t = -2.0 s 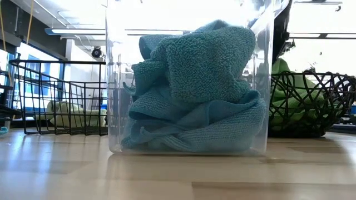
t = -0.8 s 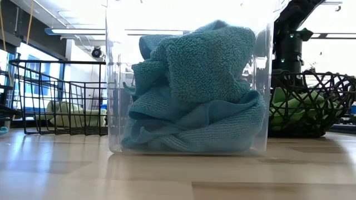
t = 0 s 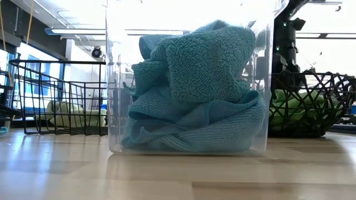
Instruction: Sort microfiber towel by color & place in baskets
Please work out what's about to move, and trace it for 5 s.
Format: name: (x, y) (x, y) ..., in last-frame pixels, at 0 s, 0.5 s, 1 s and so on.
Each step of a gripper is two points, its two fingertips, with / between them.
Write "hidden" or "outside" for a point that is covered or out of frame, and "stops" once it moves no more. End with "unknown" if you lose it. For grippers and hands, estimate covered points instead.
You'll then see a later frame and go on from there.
pale green towel: (75, 116) (75, 116) (75, 116) (75, 116) (75, 116) (75, 116) (75, 116) (75, 116) (75, 116) (75, 115) (75, 105)
robot's left gripper: outside outside outside outside (131, 1)/outside (71, 64)/(84, 64) (56, 94)/(71, 93) (62, 103)/(76, 99) (62, 115)/(77, 113) (73, 117)/(74, 117) (78, 90)/(78, 90)
robot's right gripper: (277, 106)/(286, 110) (265, 62)/(271, 68) (237, 7)/(241, 21) outside outside outside outside outside outside/(214, 0) outside/(214, 0) outside

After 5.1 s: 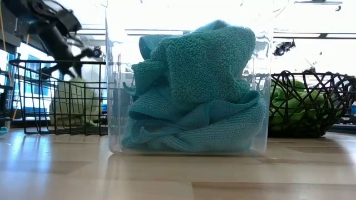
pale green towel: (75, 103) (89, 73) (106, 25) (117, 22) (108, 30) (128, 28) (200, 26) (270, 29) (277, 59) (283, 84) (283, 85)
robot's left gripper: (81, 81)/(81, 81) (93, 27)/(93, 27) outside outside outside outside outside outside (263, 23)/(263, 23) (247, 60)/(247, 60) (243, 79)/(243, 79)

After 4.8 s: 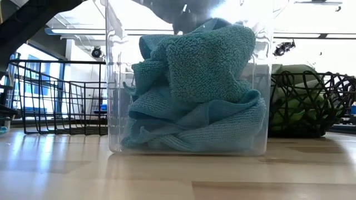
robot's left gripper: (242, 66)/(242, 66) (239, 96)/(244, 94) (237, 84)/(249, 76) (223, 69)/(232, 61) (200, 26)/(207, 14) outside outside outside outside outside outside

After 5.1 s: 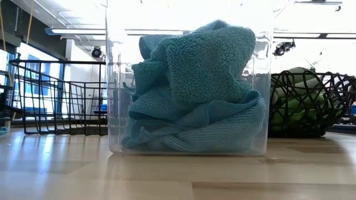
red towel: hidden hidden hidden (57, 8) (86, 9) (135, 22) (144, 27) (127, 27) (109, 27) (105, 49) (103, 77)
robot's left gripper: outside outside outside outside outside outside outside outside outside outside (116, 12)/(116, 12)

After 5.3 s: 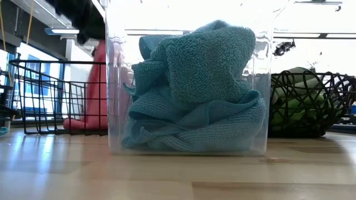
red towel: (102, 93) (100, 102) (94, 110) stops
robot's left gripper: (117, 44)/(117, 44) (110, 70)/(110, 70) (98, 84)/(101, 78) (119, 37)/(120, 22) outside outside outside outside stops

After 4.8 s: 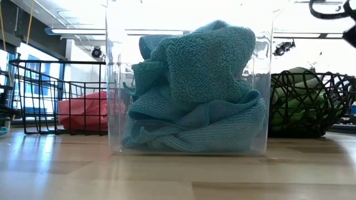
blue towel: hidden hidden (349, 3) (293, 2) hidden hidden hidden (188, 30) (185, 46) (186, 56) hidden
fluffy teal towel: (199, 66) (199, 66) (199, 66) (199, 66) (199, 66) (199, 66) (199, 66) (199, 66) (199, 67) (196, 73) (192, 79)
robot's right gripper: outside outside outside outside outside outside outside (186, 12)/(186, 12) (170, 49)/(170, 49) (174, 89)/(174, 89) (175, 110)/(175, 110)

